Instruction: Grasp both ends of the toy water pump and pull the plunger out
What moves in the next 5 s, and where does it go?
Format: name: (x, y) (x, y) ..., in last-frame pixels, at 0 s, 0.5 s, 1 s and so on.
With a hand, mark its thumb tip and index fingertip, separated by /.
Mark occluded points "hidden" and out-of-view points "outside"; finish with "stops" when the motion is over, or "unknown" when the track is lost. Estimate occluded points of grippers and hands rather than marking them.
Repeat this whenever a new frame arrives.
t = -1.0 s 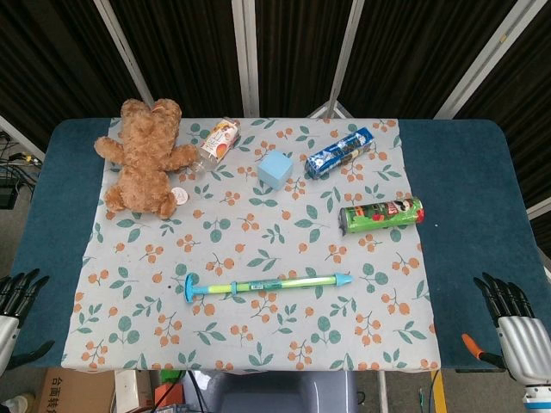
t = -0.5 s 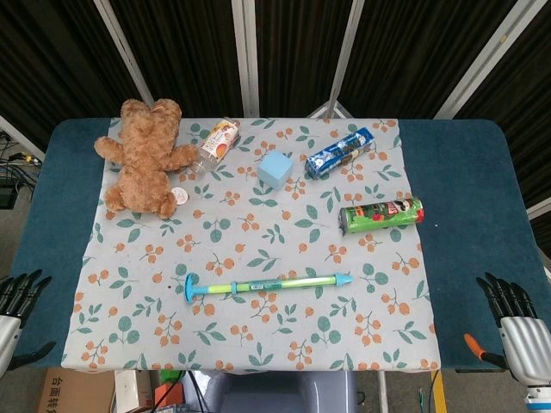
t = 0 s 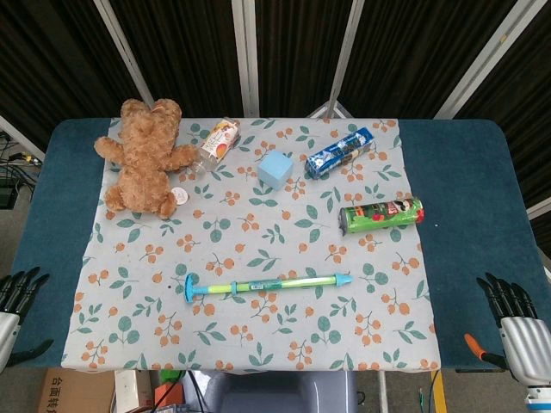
left robot hand: (53, 341)/(49, 274) (99, 316)/(108, 268) (161, 296)/(167, 268) (185, 292)/(190, 268) (195, 292)/(198, 276) (200, 294)/(202, 280) (200, 295)/(201, 284) (190, 291)/(192, 281) stops
right robot hand: (466, 335)/(477, 278) (462, 335)/(474, 278) (464, 335)/(475, 278) (463, 335)/(474, 278) (462, 335)/(473, 278) (461, 336)/(472, 278) (461, 336)/(472, 278) (458, 336)/(469, 278) (401, 329)/(401, 271) (348, 319)/(339, 275) (336, 315)/(330, 280)

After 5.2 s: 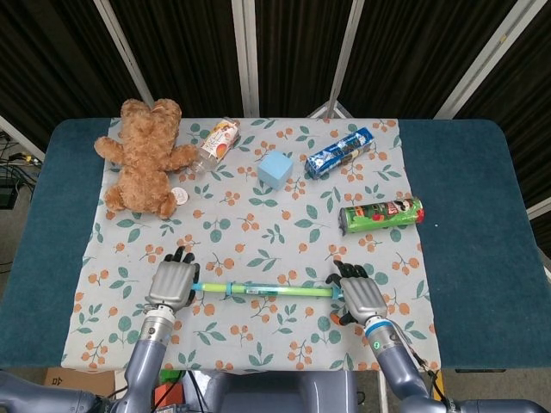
green and blue toy water pump: (265, 290) (267, 292) (270, 294) (271, 294) (271, 294) (272, 290) (267, 283) (259, 278) (257, 277) (261, 273) (271, 271)
left robot hand: (194, 291)/(195, 281) (195, 291)/(198, 281) (199, 293)/(200, 283) (200, 293)/(201, 284) (199, 294)/(201, 285) (193, 292)/(194, 282) (176, 286)/(177, 276) (149, 281)/(150, 272) (134, 280)/(135, 270) (129, 283)/(131, 261) (128, 293)/(135, 246)
right robot hand: (332, 314)/(327, 282) (332, 311)/(329, 286) (335, 307)/(332, 289) (338, 306)/(336, 292) (341, 305)/(340, 291) (352, 298)/(348, 285) (361, 292)/(358, 278) (372, 288)/(372, 274) (379, 287)/(379, 273) (385, 285)/(383, 260) (385, 284)/(383, 238)

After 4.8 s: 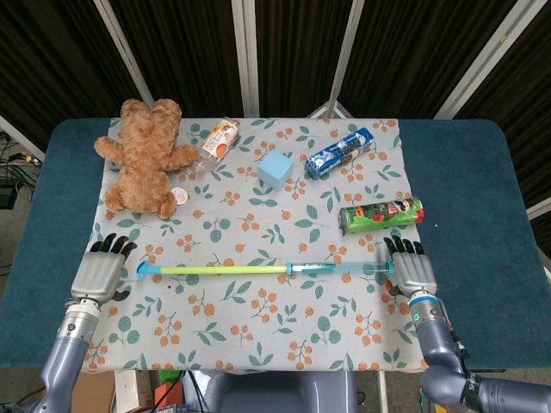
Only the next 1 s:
left robot hand: (129, 292)/(136, 245) (127, 296)/(132, 246) (84, 324)/(80, 258)
right robot hand: (387, 284)/(385, 238) (381, 283)/(378, 238) (414, 305)/(419, 251)

